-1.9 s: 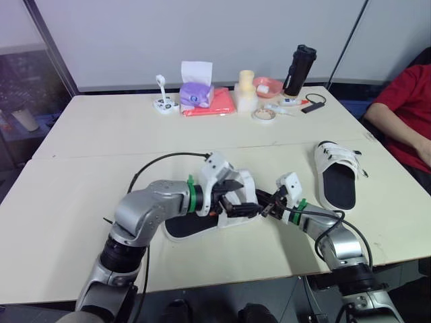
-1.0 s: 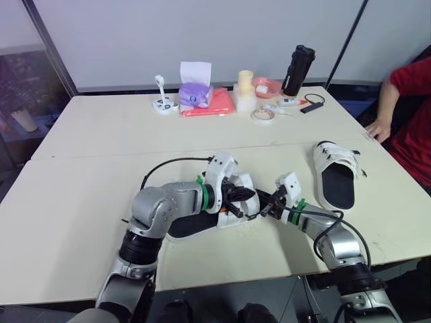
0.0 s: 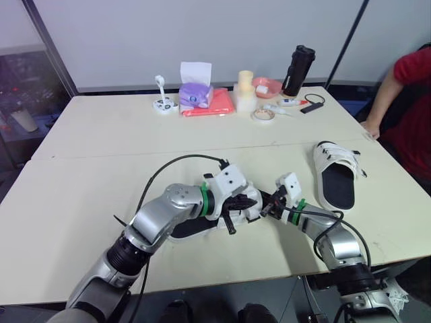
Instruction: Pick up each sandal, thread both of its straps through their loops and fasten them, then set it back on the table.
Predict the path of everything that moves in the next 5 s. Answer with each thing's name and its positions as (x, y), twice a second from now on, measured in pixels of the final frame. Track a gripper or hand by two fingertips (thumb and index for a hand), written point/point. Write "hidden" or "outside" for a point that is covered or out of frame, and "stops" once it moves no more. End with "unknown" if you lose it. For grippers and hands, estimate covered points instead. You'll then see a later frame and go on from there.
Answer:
white sandal with black insole: (215, 209) (215, 209) (215, 209) (215, 209) (215, 208) (216, 205) (216, 203) (216, 201) stops
left gripper: (257, 201)/(256, 203) (259, 206)/(259, 209) (246, 201)/(260, 213) (241, 215)/(252, 237) (243, 220)/(256, 242) (253, 218)/(268, 240) (256, 219)/(266, 235) (255, 219)/(262, 229) (255, 220)/(257, 224) (253, 232)/(254, 234) (259, 205)/(260, 208)
human hand: (370, 129)/(361, 126) (374, 133)/(363, 129) (375, 132)/(365, 133) (376, 128)/(368, 133) (378, 125)/(369, 133) (380, 127)/(369, 135) (379, 129)/(369, 136) (378, 131)/(369, 137) stops

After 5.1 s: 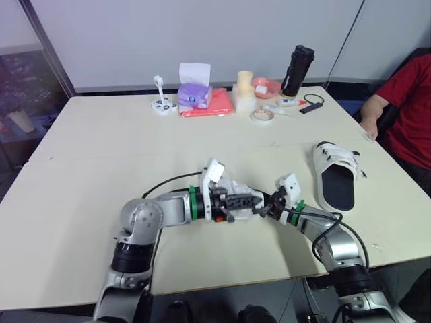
left gripper: (261, 198)/(261, 201) (253, 166)/(254, 169) (245, 166)/(253, 177) (245, 171)/(256, 185) (245, 171)/(253, 182) (242, 168)/(246, 175) (238, 166)/(239, 168) (226, 161)/(238, 170) (195, 153)/(211, 159) (190, 198)/(205, 209) (217, 192)/(225, 197)
right gripper: (249, 189)/(247, 192) (249, 190)/(248, 194) (247, 190)/(246, 193) (246, 189)/(245, 192) (246, 189)/(245, 192) (246, 189)/(245, 192) (246, 189)/(244, 192) (246, 189)/(245, 192) (267, 188)/(267, 190) (275, 182)/(276, 184) (261, 200)/(262, 203)
human hand: (377, 134)/(372, 139) (377, 134)/(372, 140) (375, 133)/(370, 139) (375, 132)/(370, 138) (376, 132)/(370, 138) (376, 131)/(370, 138) (376, 131)/(370, 137) (377, 133)/(372, 139) (386, 128)/(378, 133) stops

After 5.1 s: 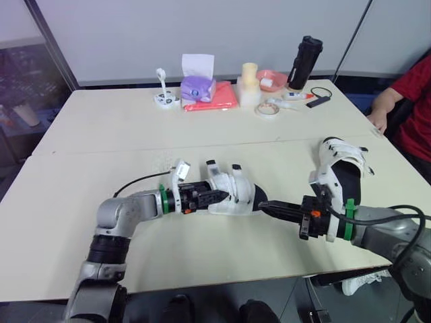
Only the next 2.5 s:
white sandal with black insole: (216, 194) (220, 193) (203, 130) (202, 141) (201, 151) (199, 162)
left gripper: (222, 191)/(230, 194) (240, 185)/(244, 187) (210, 108)/(214, 108) (204, 128)/(210, 128) (198, 147)/(207, 147) (192, 167)/(203, 167)
right gripper: (259, 204)/(259, 207) (261, 204)/(261, 207) (275, 176)/(275, 179) (276, 179)/(276, 182) (277, 183)/(277, 185) (277, 186)/(278, 188)

